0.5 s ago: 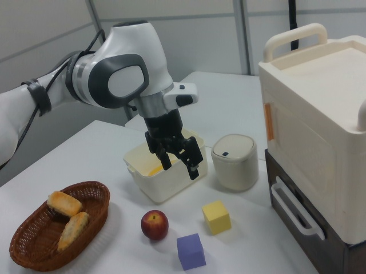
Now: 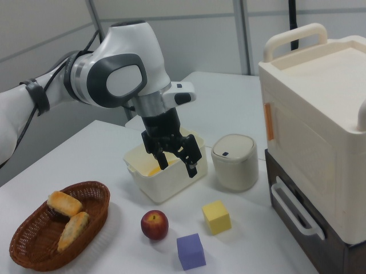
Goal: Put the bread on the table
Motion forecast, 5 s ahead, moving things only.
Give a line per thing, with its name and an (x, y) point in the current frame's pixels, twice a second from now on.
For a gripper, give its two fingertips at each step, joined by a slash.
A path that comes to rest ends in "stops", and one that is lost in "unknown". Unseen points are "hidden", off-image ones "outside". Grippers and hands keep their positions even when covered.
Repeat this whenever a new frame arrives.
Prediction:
gripper: (193, 176)/(167, 169) (193, 175)/(166, 169) (193, 175)/(165, 169) (193, 175)/(165, 169) (191, 175)/(163, 170) (161, 170)/(133, 166) (122, 167)/(94, 167) (86, 181)/(60, 180) (66, 186)/(45, 182) (63, 192)/(47, 185) (60, 196)/(54, 193)

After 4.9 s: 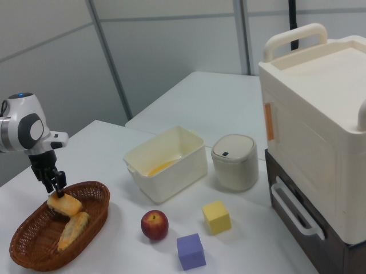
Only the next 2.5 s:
golden rectangular bread: (65, 204) (81, 195) (98, 187) (112, 179) hidden hidden
purple cube: (191, 252) (191, 252) (191, 252) (193, 251) (201, 250) (209, 249)
gripper: (61, 196)/(51, 192) (60, 192)/(58, 191) (75, 171)/(74, 170) (113, 170)/(112, 169) (147, 183)/(134, 178) (179, 189)/(152, 178)

